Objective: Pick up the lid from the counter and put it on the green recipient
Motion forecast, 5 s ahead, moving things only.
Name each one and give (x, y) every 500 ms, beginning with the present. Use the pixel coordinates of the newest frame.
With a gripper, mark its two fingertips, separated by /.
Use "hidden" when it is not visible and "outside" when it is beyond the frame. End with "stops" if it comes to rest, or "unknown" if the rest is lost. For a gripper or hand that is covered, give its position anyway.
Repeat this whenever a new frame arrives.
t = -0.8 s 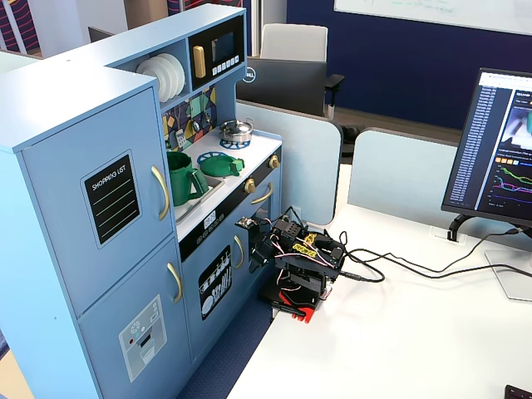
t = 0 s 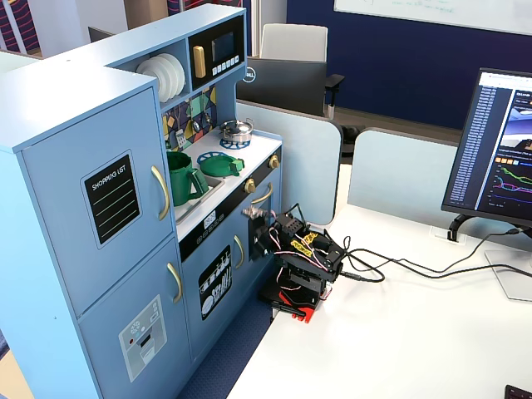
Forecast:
green lid: (220, 166) (220, 166) (220, 166) (220, 166) (216, 158) (199, 138) (180, 146) (173, 152) (173, 154) (174, 157) (175, 160)
black robot gripper: (252, 259)/(254, 258) (242, 219)/(244, 217) (231, 178)/(235, 175) (224, 169)/(230, 165) (222, 159)/(227, 156) (209, 139)/(212, 136) (191, 145)/(194, 142) (183, 150)/(186, 147) (181, 153)/(188, 146) (179, 156)/(191, 144) (186, 165)/(199, 149)

